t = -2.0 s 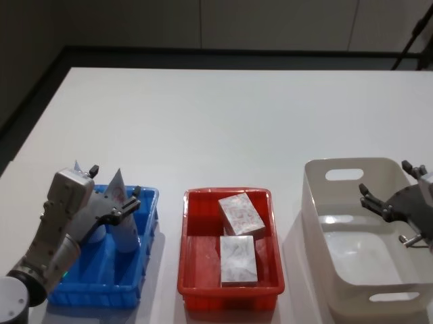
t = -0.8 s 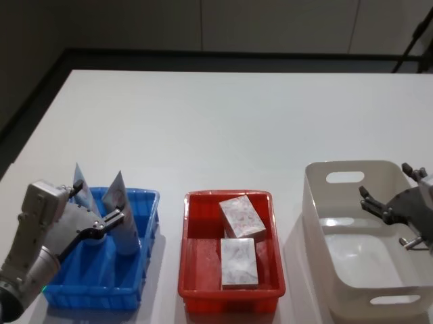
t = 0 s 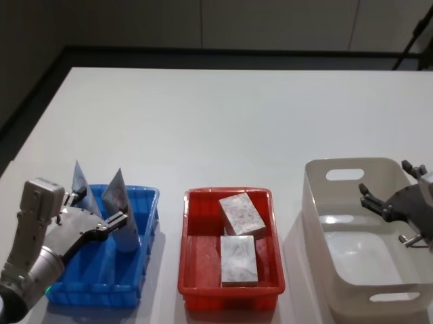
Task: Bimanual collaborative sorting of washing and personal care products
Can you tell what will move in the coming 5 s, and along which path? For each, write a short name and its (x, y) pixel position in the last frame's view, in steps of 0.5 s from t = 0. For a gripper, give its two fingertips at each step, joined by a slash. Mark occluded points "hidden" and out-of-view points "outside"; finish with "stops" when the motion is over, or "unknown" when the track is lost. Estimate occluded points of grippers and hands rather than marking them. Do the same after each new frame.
blue and white cream tube: (122, 215) (122, 215) (122, 215) (122, 214) (123, 213) (123, 213) (122, 214) (122, 215) (121, 216) (115, 209) (104, 198)
left gripper: (84, 190)/(125, 208) (87, 194)/(128, 211) (94, 190)/(133, 207) (100, 188)/(138, 204) (101, 188)/(138, 203) (104, 189)/(135, 202) (112, 193)/(129, 201) (115, 195)/(129, 201) (118, 197)/(128, 201) (110, 192)/(120, 195) (99, 180)/(110, 184)

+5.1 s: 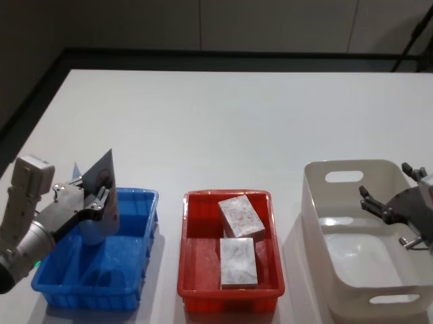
blue and white cream tube: (101, 195) (80, 194) (81, 192) (99, 195) (123, 199) (152, 206) (175, 215) (190, 222) (202, 227) (208, 229) (208, 229)
left gripper: (97, 177)/(108, 182) (72, 172)/(85, 180) (74, 172)/(87, 180) (92, 176)/(105, 184) (119, 182)/(130, 190) (149, 190)/(160, 198) (175, 199)/(184, 208) (192, 205)/(199, 215) (204, 209)/(211, 219) (212, 211)/(218, 221) (211, 211)/(218, 221)

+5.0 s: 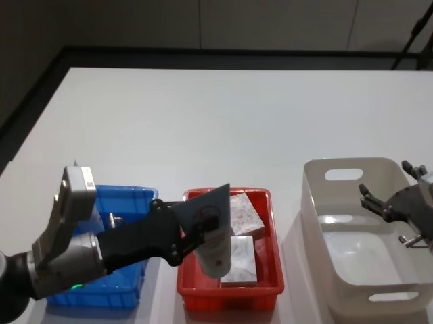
right gripper: (361, 186)/(405, 163) (352, 195)/(394, 169) (344, 204)/(383, 175) (331, 214)/(367, 181) (313, 225)/(345, 189) (294, 237)/(322, 196) (277, 249)/(301, 204) (260, 256)/(282, 210) (248, 262)/(269, 215) (235, 265)/(255, 218) (222, 267)/(242, 219)

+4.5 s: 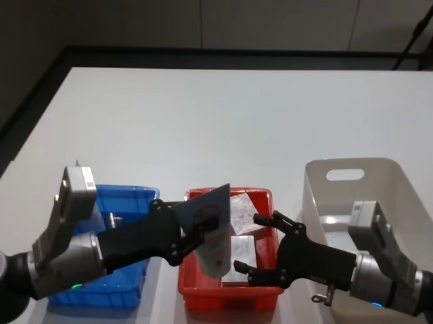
left gripper: (211, 211)/(218, 221) (211, 211)/(218, 221) (211, 211)/(218, 221) (211, 211)/(218, 221) (211, 213)/(218, 223) (212, 214)/(218, 224) (212, 214)/(219, 224) (212, 211)/(219, 221) (212, 211)/(219, 221) (209, 204)/(222, 228) (206, 196)/(226, 236)
right gripper: (235, 265)/(255, 218) (222, 267)/(242, 219) (209, 268)/(228, 219) (196, 270)/(215, 220) (193, 269)/(211, 223) (190, 269)/(208, 226) (191, 262)/(202, 235) (191, 257)/(201, 234) stops

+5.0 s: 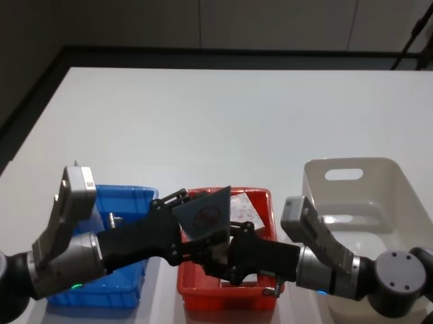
blue and white cream tube: (208, 229) (222, 224) (236, 219) (253, 212) (285, 196) (316, 181) (347, 173) (366, 168) (370, 164) (371, 161) (371, 159)
right gripper: (191, 257)/(201, 234) (205, 252)/(215, 229) (218, 246)/(229, 224) (234, 238)/(246, 217) (262, 221)/(278, 201) (291, 205)/(309, 186) (319, 195)/(339, 179) (338, 190)/(360, 176) (344, 187)/(366, 174) (347, 184)/(368, 172) (348, 183)/(370, 172)

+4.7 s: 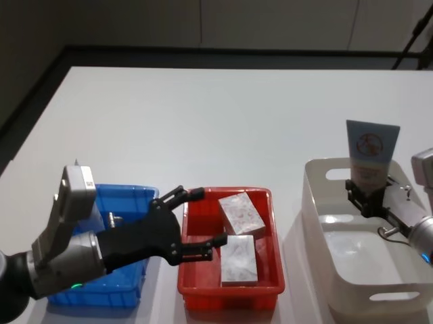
blue and white cream tube: (371, 159) (371, 159) (370, 159) (369, 159) (370, 160) (371, 160) (368, 179) (365, 204) (366, 208) (369, 206) (370, 206)
right gripper: (348, 183)/(369, 171) (348, 183)/(370, 173) (348, 184)/(370, 174) (348, 184)/(370, 175) (349, 185)/(371, 175) (350, 185)/(371, 176) (347, 186)/(375, 174) (344, 187)/(381, 170) (343, 188)/(384, 170) (349, 189)/(390, 176) (360, 199)/(403, 187)

